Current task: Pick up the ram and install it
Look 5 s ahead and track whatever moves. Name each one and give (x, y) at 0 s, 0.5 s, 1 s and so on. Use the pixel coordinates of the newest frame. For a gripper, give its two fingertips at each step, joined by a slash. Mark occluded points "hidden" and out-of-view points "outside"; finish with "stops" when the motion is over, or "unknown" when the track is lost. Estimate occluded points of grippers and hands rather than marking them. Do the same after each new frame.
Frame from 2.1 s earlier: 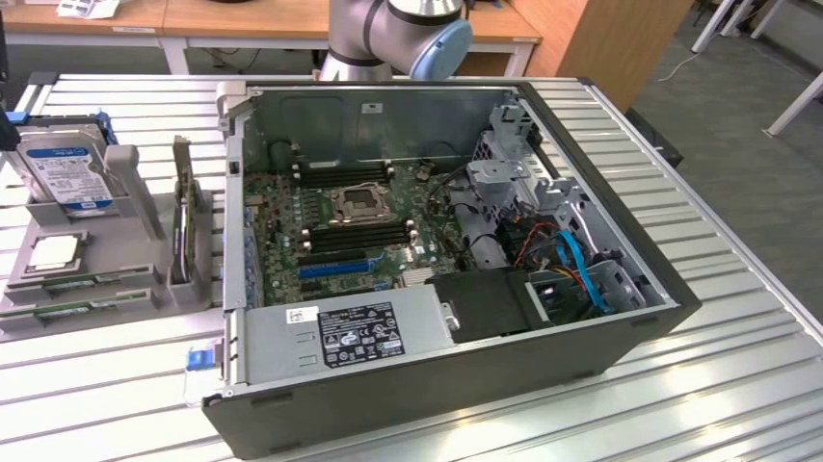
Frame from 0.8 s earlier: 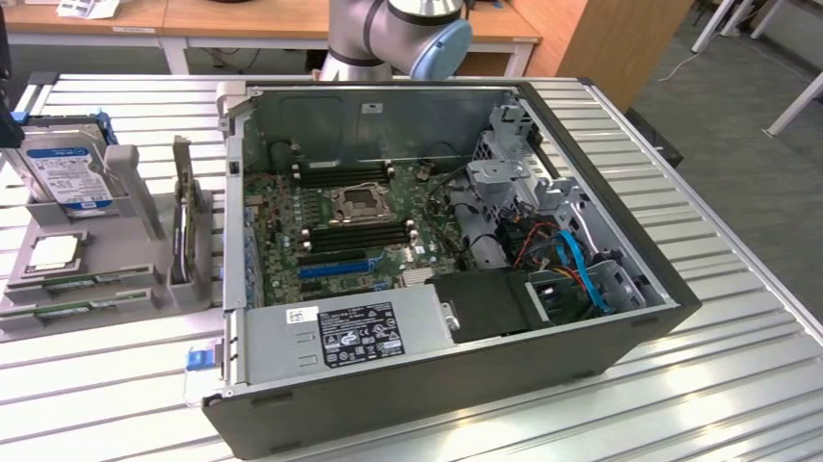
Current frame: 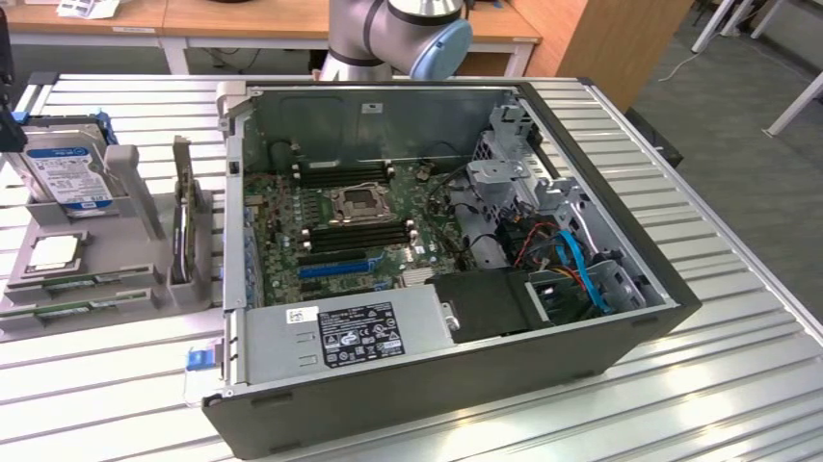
black two-finger robot gripper: (10, 149)/(18, 137) (11, 150)/(20, 139) (13, 152)/(21, 141) (14, 154)/(23, 142) (16, 156)/(25, 145) (17, 158)/(26, 146) (17, 159)/(27, 146) (16, 161)/(27, 146) (15, 162)/(27, 146) stops

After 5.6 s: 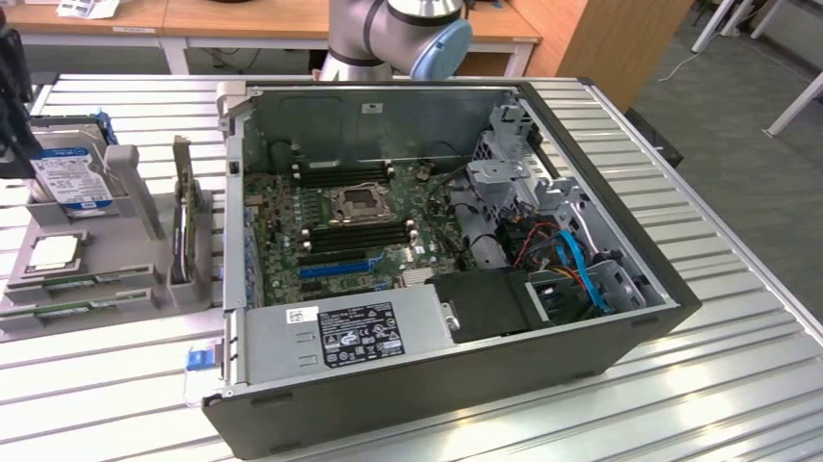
black two-finger robot gripper: (21, 175)/(33, 154) (26, 184)/(40, 163) (31, 190)/(45, 170) (36, 196)/(49, 177) (41, 204)/(53, 184) (45, 210)/(57, 191) (49, 217)/(60, 196) (53, 223)/(64, 203) (56, 229)/(68, 208) (60, 234)/(71, 213) (63, 238)/(74, 217)

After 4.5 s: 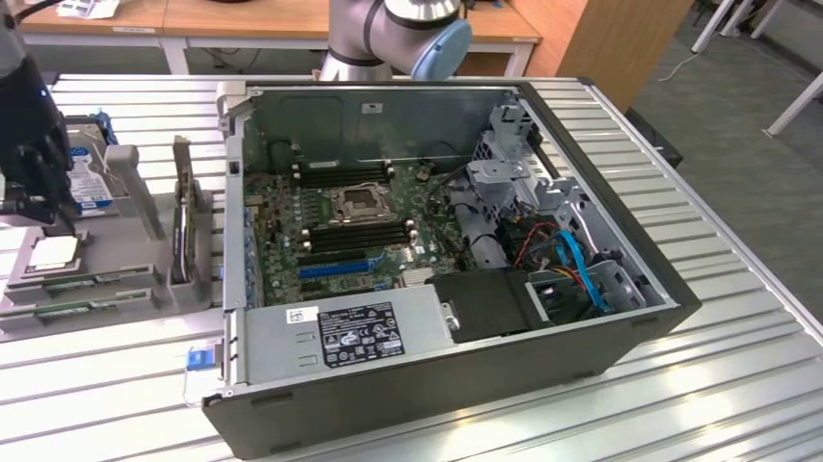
black two-finger robot gripper: (60, 234)/(71, 213) (63, 238)/(74, 217) (66, 241)/(77, 222) (69, 245)/(79, 226) (72, 249)/(82, 230) (72, 251)/(83, 232) (73, 252)/(83, 233) (72, 256)/(83, 236) (70, 261)/(81, 241) (68, 266)/(80, 245) (66, 271)/(78, 250)

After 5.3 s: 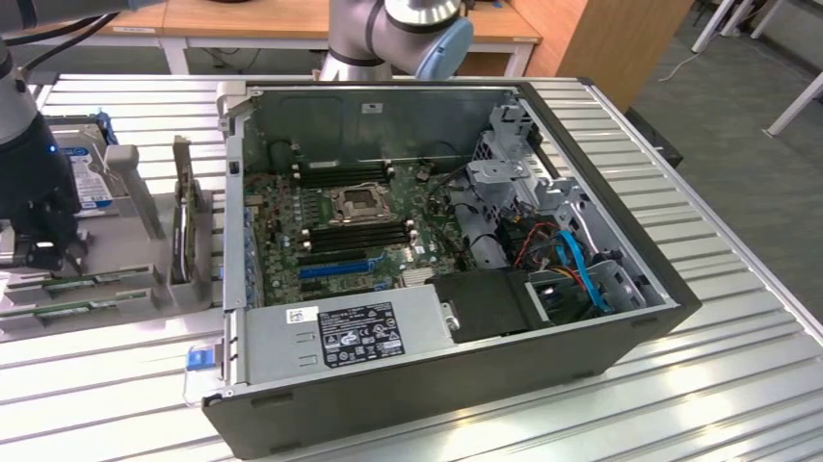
black two-finger robot gripper: (64, 275)/(77, 253) (66, 277)/(78, 255) (67, 278)/(79, 257) (69, 280)/(81, 260) (71, 283)/(83, 262) (73, 285)/(85, 265) (73, 286)/(85, 266) (72, 288)/(84, 267) (72, 289)/(84, 269) (72, 291)/(85, 271) (76, 295)/(88, 274)

